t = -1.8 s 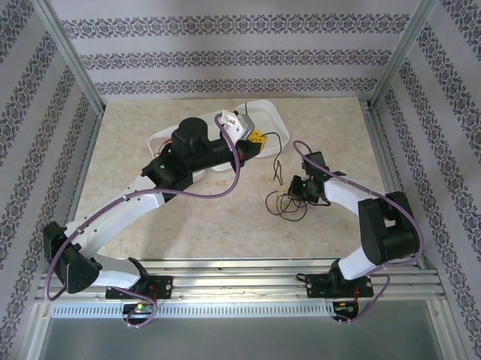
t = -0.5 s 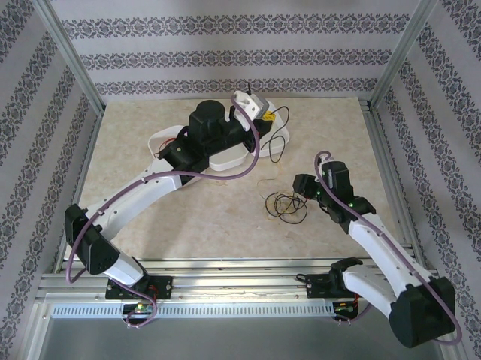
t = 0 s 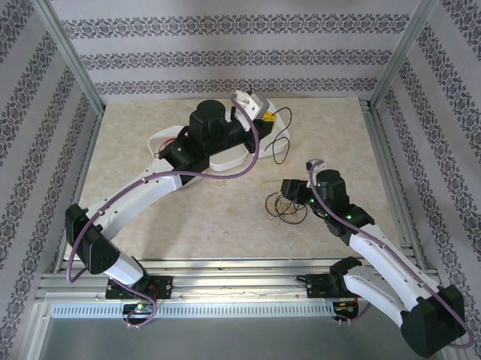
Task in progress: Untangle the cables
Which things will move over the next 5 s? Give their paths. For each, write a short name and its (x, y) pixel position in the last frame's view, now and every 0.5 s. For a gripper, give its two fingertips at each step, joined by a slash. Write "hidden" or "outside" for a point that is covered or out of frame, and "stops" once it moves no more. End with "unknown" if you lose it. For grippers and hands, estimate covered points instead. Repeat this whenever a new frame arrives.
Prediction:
black cable: (275, 128) (277, 129) (260, 125) (244, 121) (231, 126) (225, 138) (223, 142) stops
robot's left gripper: (274, 118)/(274, 118) (273, 117)/(273, 117) (242, 96)/(242, 96) (221, 92)/(221, 92) (214, 108)/(214, 108) (219, 122)/(219, 122) (225, 131)/(226, 131) (228, 138)/(231, 138) (235, 136)/(254, 140) (253, 173)/(273, 183) (270, 188)/(287, 199)
robot's right gripper: (284, 182)/(298, 182) (282, 174)/(285, 174) (287, 180)/(288, 180) (286, 185)/(287, 185) (283, 186)/(284, 186) (279, 190)/(280, 190) (279, 191)/(281, 191) (284, 187)/(287, 188) (310, 186)/(317, 189) (305, 207)/(315, 213) (301, 206)/(309, 210)

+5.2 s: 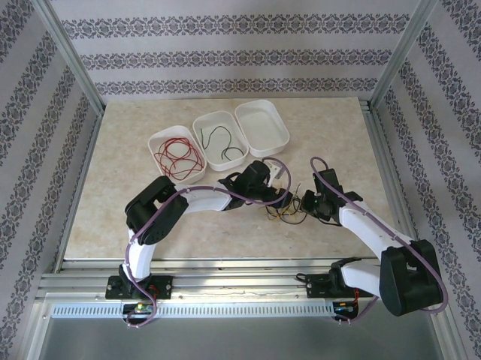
black cable: (291, 207) (298, 193) (302, 174) (303, 167) (303, 168) (302, 168) (301, 169) (300, 168) (305, 161) (315, 143) (328, 118)
black cable: (283, 205) (289, 197) (296, 182) (298, 175) (298, 176) (298, 177) (297, 178) (295, 179) (293, 179) (291, 186) (290, 194)
thin yellow cable: (283, 205) (286, 204) (293, 199) (299, 195) (301, 195) (304, 194) (305, 193) (304, 192) (297, 191) (294, 196) (297, 202)
thin yellow cable: (278, 207) (282, 207) (289, 205) (297, 201) (298, 199) (300, 197) (300, 196) (298, 195) (293, 195) (288, 198) (287, 204)
robot's left gripper: (272, 187)/(289, 196) (272, 186)/(288, 194) (272, 190)/(286, 196) (275, 191)/(284, 195) (271, 185)/(285, 192) (276, 177)/(290, 187) (286, 177)/(299, 188) (290, 181)/(297, 186) (292, 180)/(292, 180) (284, 188)/(284, 188) (279, 195)/(279, 195)
robot's right gripper: (305, 205)/(307, 207) (311, 187)/(311, 187) (309, 171)/(310, 172) (317, 162)/(318, 162) (315, 163)/(316, 163) (313, 164)/(313, 164) (310, 163)/(311, 163) (306, 165)/(307, 166) (316, 157)/(316, 157) (336, 135)/(337, 135) (355, 104)/(356, 104)

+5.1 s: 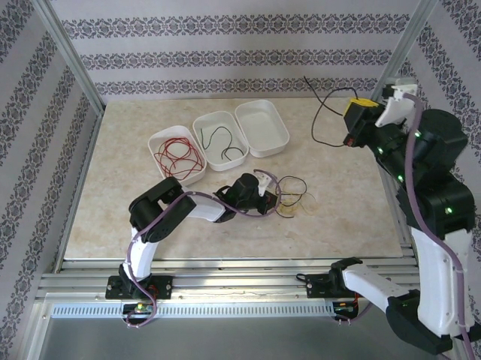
black cable: (331, 112) (284, 115) (247, 120) (224, 126) (225, 135) (225, 144) stops
robot's left gripper: (276, 197)/(276, 197) (264, 185)/(281, 196) (223, 168)/(247, 177) (178, 160)/(208, 163) (174, 161)/(204, 163) (181, 164)/(209, 166) (186, 166)/(213, 169) (198, 161)/(225, 166) (244, 155)/(265, 162) (261, 159)/(279, 166) (258, 169)/(276, 176)
robot's right gripper: (349, 101)/(350, 101) (299, 101)/(299, 101) (253, 103)/(253, 103) (229, 113)/(229, 113) (228, 121)/(229, 121) (231, 135)/(231, 135) (229, 140)/(239, 139) (255, 142)/(267, 142) (316, 177)/(327, 182) (308, 187)/(316, 191) (299, 184)/(306, 187)

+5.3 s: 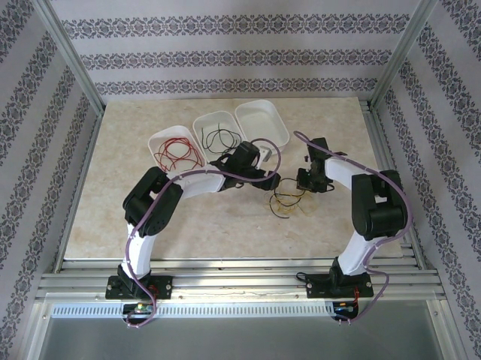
black cable: (286, 196) (288, 183) (290, 170) (296, 158) (299, 155) (294, 155) (291, 155) (290, 156) (308, 137) (294, 130) (260, 132)
thin yellow cable: (294, 203) (293, 193) (293, 182) (304, 170) (310, 167) (300, 169) (293, 171) (287, 173) (272, 185) (270, 196) (273, 198)
thin yellow cable: (281, 204) (283, 195) (286, 186) (300, 176) (308, 174) (297, 177) (289, 180) (282, 182) (267, 194) (260, 203) (261, 204)
robot's left gripper: (258, 172)/(276, 180) (263, 184)/(277, 191) (267, 192)/(274, 195) (267, 195)/(272, 197) (258, 196)/(270, 202) (270, 180)/(284, 196) (283, 165)/(301, 184) (291, 171)/(293, 172) (269, 194)/(269, 195) (257, 192)/(267, 201) (229, 178)/(248, 188)
robot's right gripper: (300, 188)/(304, 189) (301, 180)/(302, 181) (307, 165)/(308, 165) (322, 150)/(322, 150) (327, 145)/(328, 145) (319, 149)/(320, 149) (312, 150)/(313, 150) (308, 149)/(309, 149) (335, 131)/(336, 131) (322, 114)/(323, 114) (269, 106)/(270, 106)

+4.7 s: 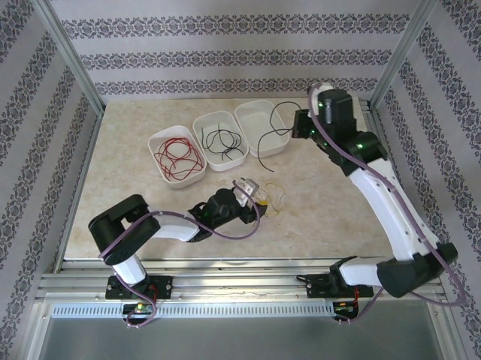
black cable: (277, 133) (249, 131) (222, 130) (221, 137) (222, 143) stops
robot's left gripper: (252, 191)/(265, 202) (205, 171)/(229, 178) (170, 172)/(200, 173) (171, 174)/(201, 176) (172, 174)/(201, 176) (171, 170)/(201, 172) (192, 166)/(221, 172) (223, 169)/(247, 178) (231, 177)/(254, 185) (235, 189)/(254, 196) (236, 192)/(254, 199)
robot's right gripper: (299, 115)/(299, 115) (251, 105)/(251, 105) (230, 108)/(230, 108) (225, 124)/(225, 123) (227, 141)/(228, 140) (225, 133)/(233, 130) (259, 135)/(269, 135) (286, 177)/(299, 180) (283, 192)/(293, 195) (278, 200)/(288, 203) (280, 203)/(286, 204)

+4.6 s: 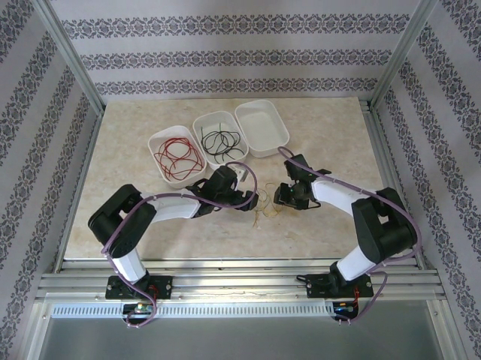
thin yellow cable: (272, 199) (273, 197) (273, 196) (278, 191) (283, 183) (288, 164) (290, 134) (287, 134) (294, 126) (307, 108) (269, 115)
thin yellow cable: (259, 205) (261, 206) (262, 207) (266, 206) (273, 200) (281, 184) (281, 159) (273, 165) (264, 170) (251, 172) (243, 167)
robot's left gripper: (235, 190)/(254, 197) (236, 192)/(254, 199) (242, 191)/(257, 200) (248, 192)/(261, 200) (251, 191)/(264, 199) (257, 192)/(270, 200) (262, 179)/(280, 190) (272, 165)/(278, 169) (258, 179)/(258, 179) (252, 172)/(252, 172) (243, 162)/(243, 162)
robot's right gripper: (278, 201)/(288, 204) (282, 203)/(285, 204) (284, 197)/(285, 197) (291, 187)/(291, 187) (297, 163)/(298, 163) (302, 133)/(303, 133) (299, 121)/(299, 121) (295, 120)/(296, 120) (322, 107)/(323, 107) (322, 88)/(323, 88) (281, 100)/(282, 100)

